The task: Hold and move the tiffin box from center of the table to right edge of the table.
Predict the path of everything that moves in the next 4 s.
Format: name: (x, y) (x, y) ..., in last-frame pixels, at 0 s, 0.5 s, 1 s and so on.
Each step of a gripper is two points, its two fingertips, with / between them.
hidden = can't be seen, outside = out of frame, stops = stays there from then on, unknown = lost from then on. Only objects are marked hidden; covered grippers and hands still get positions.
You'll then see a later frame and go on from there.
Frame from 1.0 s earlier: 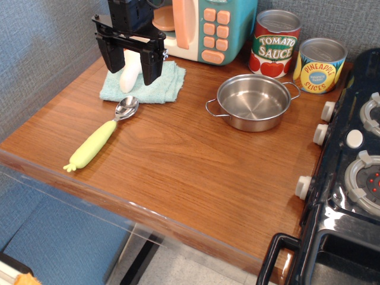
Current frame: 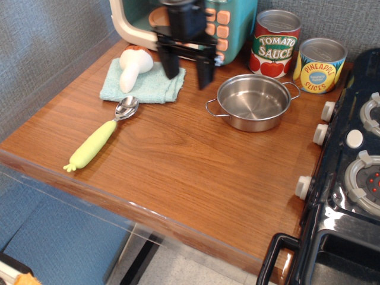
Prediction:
small steel pot with two handles: (254, 103) (254, 103) (254, 103) (251, 95) (262, 80) (231, 133) (229, 187) (235, 195) (234, 197)
black robot gripper: (172, 78)/(204, 88) (197, 84)/(230, 94) (205, 96)/(229, 103) (213, 96)/(222, 99) (224, 80)/(231, 83) (191, 132)/(199, 138) (189, 178)/(198, 184) (191, 170)/(206, 179) (161, 126)/(205, 142)

